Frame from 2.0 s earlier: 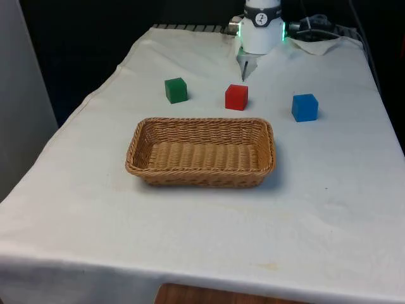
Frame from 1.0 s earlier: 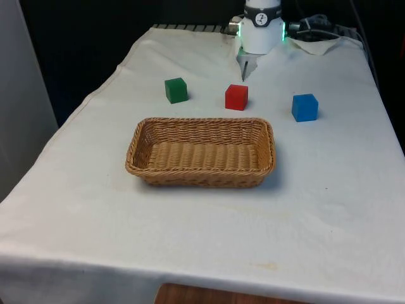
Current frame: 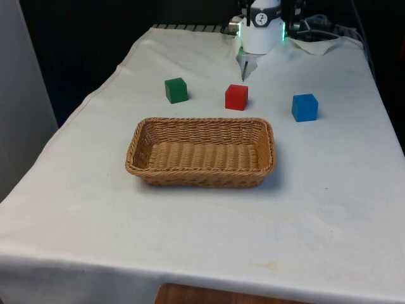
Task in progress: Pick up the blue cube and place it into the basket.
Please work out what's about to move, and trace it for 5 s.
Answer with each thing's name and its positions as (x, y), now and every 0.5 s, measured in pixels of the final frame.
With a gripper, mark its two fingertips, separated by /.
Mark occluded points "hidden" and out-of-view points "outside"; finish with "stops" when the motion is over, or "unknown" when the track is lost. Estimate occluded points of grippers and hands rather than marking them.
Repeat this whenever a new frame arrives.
black two-finger gripper: (248, 26)/(291, 28) (259, 37)/(302, 37) (269, 49)/(311, 49) (274, 61)/(314, 61) (279, 73)/(319, 72) (285, 84)/(325, 82) (287, 93)/(326, 90) (290, 101)/(328, 98) (294, 107)/(331, 103) (293, 107)/(330, 103) (293, 109)/(326, 105)

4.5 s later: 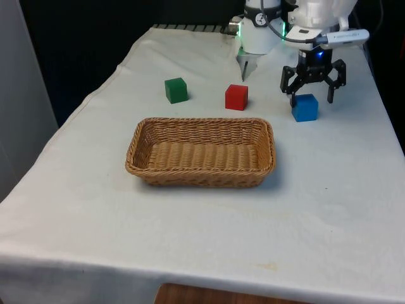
blue cube: (305, 108) (305, 108) (305, 108) (304, 108) (299, 104) (294, 100) (289, 97) (283, 89) (272, 85) (254, 87) (232, 92)
black two-finger gripper: (293, 107)/(330, 103) (293, 109)/(326, 105) (293, 110)/(321, 107) (292, 112)/(316, 109) (287, 109)/(312, 106) (281, 106)/(308, 104) (276, 103)/(303, 101) (270, 94)/(298, 92) (259, 89)/(288, 89) (240, 91)/(270, 92) (217, 95)/(247, 97)

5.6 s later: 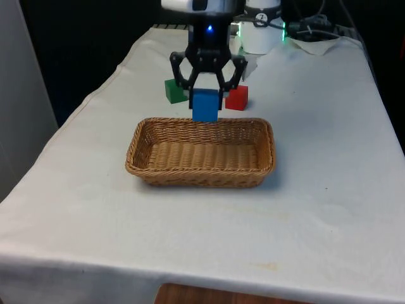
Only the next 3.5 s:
blue cube: (206, 105) (194, 118) (197, 130) (204, 139) (205, 149) stops
black two-finger gripper: (190, 109)/(220, 110) (180, 123)/(208, 123) (183, 135)/(212, 134) (189, 144)/(218, 142) (188, 150)/(221, 148) (181, 145)/(225, 144) (178, 125)/(226, 123) (177, 110)/(226, 108)

